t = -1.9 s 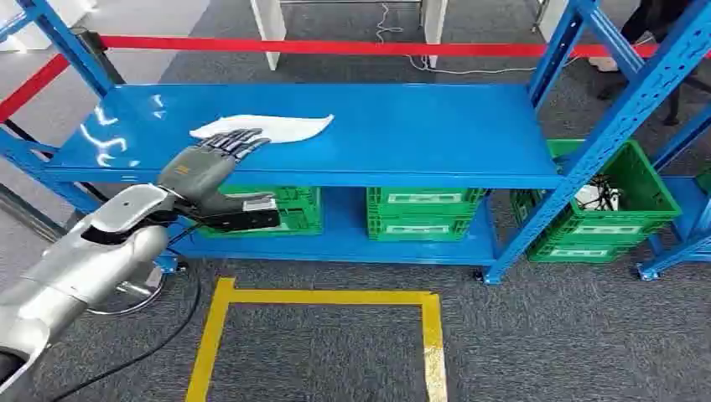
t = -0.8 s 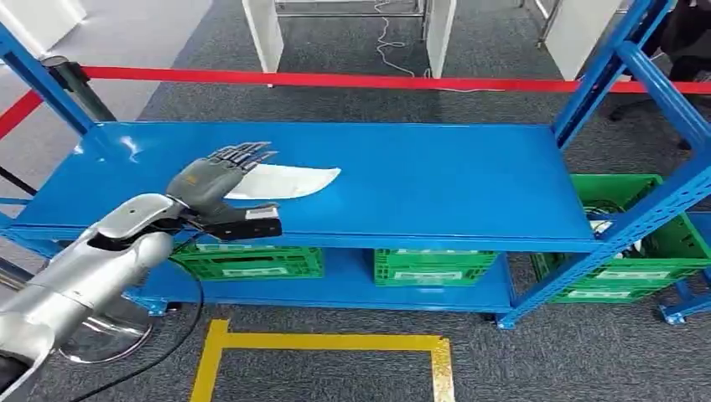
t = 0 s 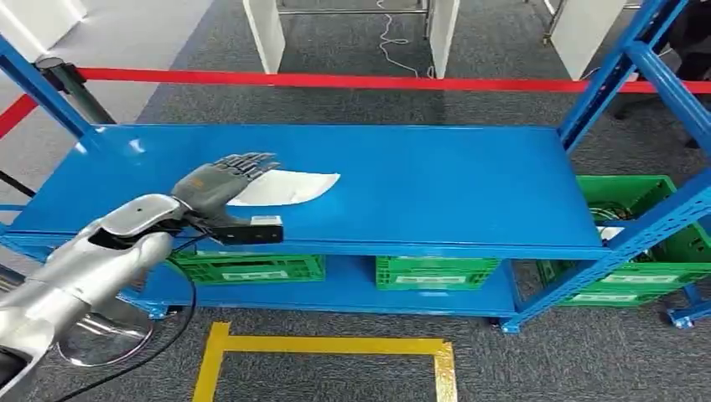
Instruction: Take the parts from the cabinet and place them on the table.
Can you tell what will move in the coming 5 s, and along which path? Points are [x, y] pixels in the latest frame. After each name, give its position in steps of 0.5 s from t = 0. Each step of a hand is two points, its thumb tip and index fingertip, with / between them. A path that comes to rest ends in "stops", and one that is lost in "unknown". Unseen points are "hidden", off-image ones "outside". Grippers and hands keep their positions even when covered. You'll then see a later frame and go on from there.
white curved plastic part: [263, 187] [287, 184] [268, 187] [280, 184] [277, 183] [282, 181] [276, 181] [274, 178] [280, 177] [284, 177] [277, 182]
left robot hand: [253, 178]/[279, 164] [241, 178]/[265, 163] [247, 182]/[272, 170] [240, 193]/[265, 180] [234, 202]/[258, 190] [224, 203]/[248, 190] [219, 194]/[243, 181] [220, 181]/[244, 166] stops

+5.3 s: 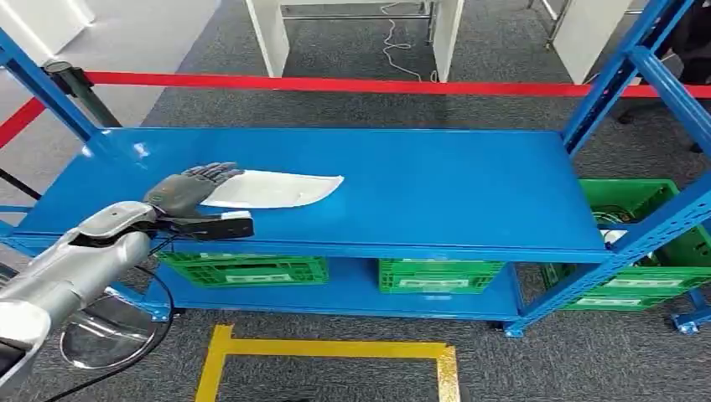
white curved plastic part: [263, 189] [280, 213] [276, 224] [266, 232] [260, 237] [263, 235] [266, 233] [275, 227] [270, 226] [273, 222] [279, 217]
left robot hand: [220, 185]/[244, 172] [217, 191]/[242, 176] [234, 188]/[261, 170] [256, 184]/[286, 163] [274, 183]/[306, 161] [276, 201]/[310, 182] [277, 219]/[314, 202] [268, 225]/[303, 212] [259, 232]/[289, 221] [257, 235]/[276, 227] [264, 231]/[276, 222]

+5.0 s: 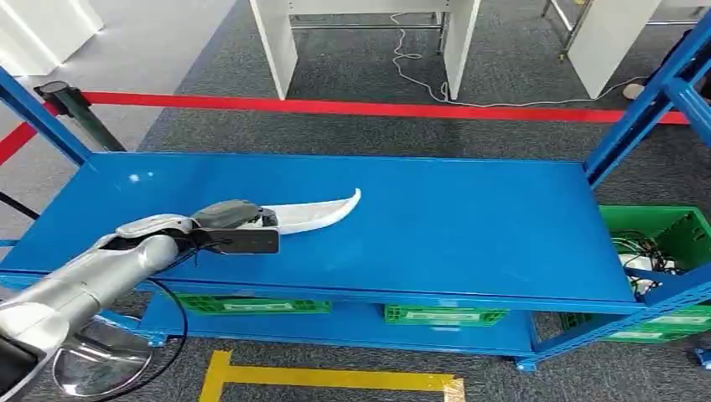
white curved plastic part: [279, 217] [223, 145] [121, 114] [102, 114] [92, 114] [89, 114] [86, 113] [83, 112] [83, 122] [79, 129] [75, 129]
left robot hand: [264, 231]/[276, 222] [237, 185]/[205, 174] [165, 155]/[120, 158] [146, 153]/[102, 160] [137, 153]/[91, 161] [132, 152]/[85, 161] [127, 151]/[80, 160] [121, 150]/[74, 159] [120, 160]/[72, 169] [115, 167]/[66, 175] [111, 169]/[60, 177]

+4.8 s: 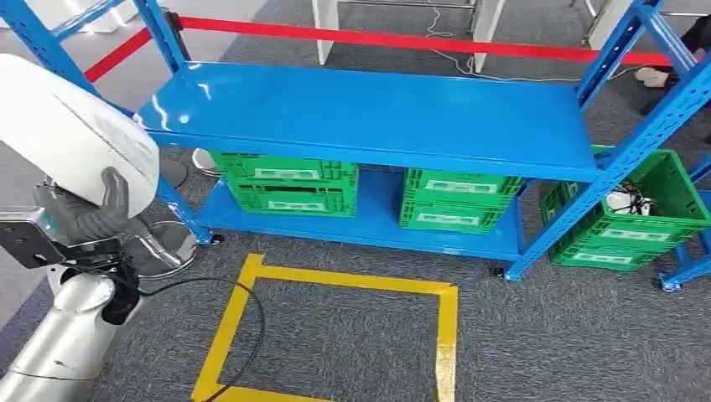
white curved plastic part: [73, 131] [78, 127] [76, 119] [224, 139] [368, 206] [392, 226] [394, 228] [399, 228] [399, 226] [384, 217] [380, 211]
left robot hand: [110, 169]/[60, 177] [113, 169]/[61, 177] [109, 165]/[53, 174] [226, 209]/[175, 184] [312, 239]/[303, 211] [323, 247]/[327, 225] [324, 245]/[330, 226] [327, 242]/[335, 226] [326, 238]/[336, 224] [314, 231]/[325, 214] [313, 226]/[323, 209]
human hand on the left: outside outside outside outside outside [50, 158]/[44, 171] [111, 141]/[105, 154] [188, 121]/[181, 133] [263, 104]/[255, 116] [333, 102]/[323, 113] [420, 108]/[409, 118]
human hand on the right: outside outside outside outside outside outside outside outside outside [409, 3]/[392, 2] [508, 8]/[490, 8]

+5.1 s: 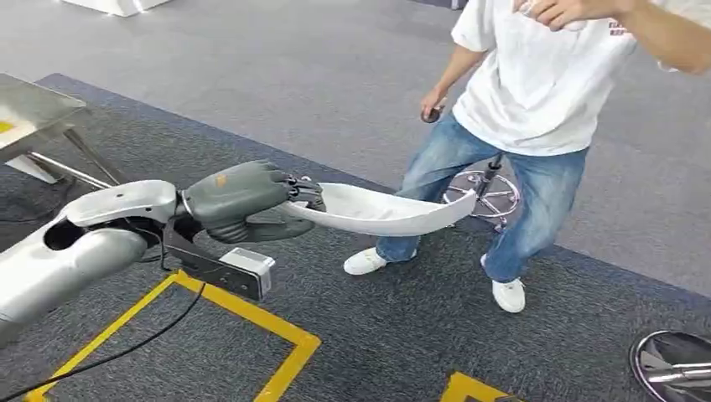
white curved plastic part: [380, 210] [364, 196] [342, 165] [340, 165] [346, 161] [348, 160] [348, 160] [348, 159] [352, 159] [356, 161] [359, 163]
left robot hand: [313, 225]/[323, 208] [306, 214]/[311, 191] [291, 188]/[293, 165] [292, 189]/[295, 165] [298, 184]/[301, 163] [300, 183]/[303, 162] [299, 182]/[303, 161] [300, 182]/[304, 161] [305, 184]/[309, 163] stops
human hand on the left: [439, 110]/[427, 120] [505, 119]/[489, 127] [599, 145]/[579, 152] [670, 175]/[652, 179] [709, 209]/[702, 211] outside outside outside outside outside outside
human hand on the right: [533, 9]/[514, 9] [594, 13]/[574, 14] outside outside outside outside outside outside outside outside outside

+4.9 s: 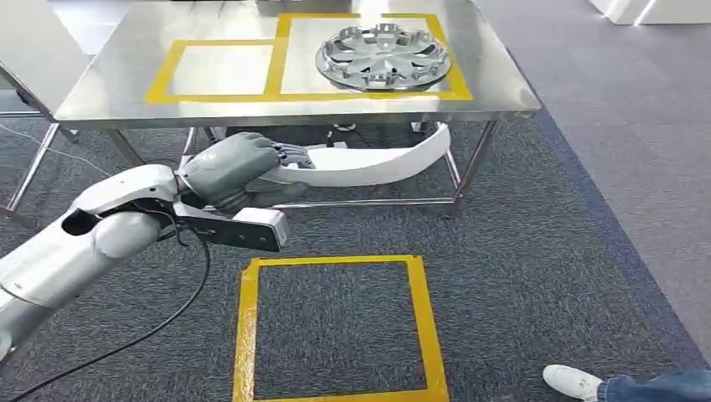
white curved plastic part: [359, 162] [357, 164] [350, 161] [360, 157] [355, 154] [362, 155] [354, 159] [347, 161] [325, 161] [289, 158] [260, 157]
left robot hand: [309, 187]/[313, 165] [308, 189]/[311, 165] [303, 185]/[307, 163] [309, 182]/[312, 160] [308, 179]/[312, 159] [312, 179]/[315, 157] [306, 183]/[309, 161] [301, 184]/[305, 163] [283, 183]/[287, 163] [255, 180]/[260, 161] [232, 178]/[239, 159]

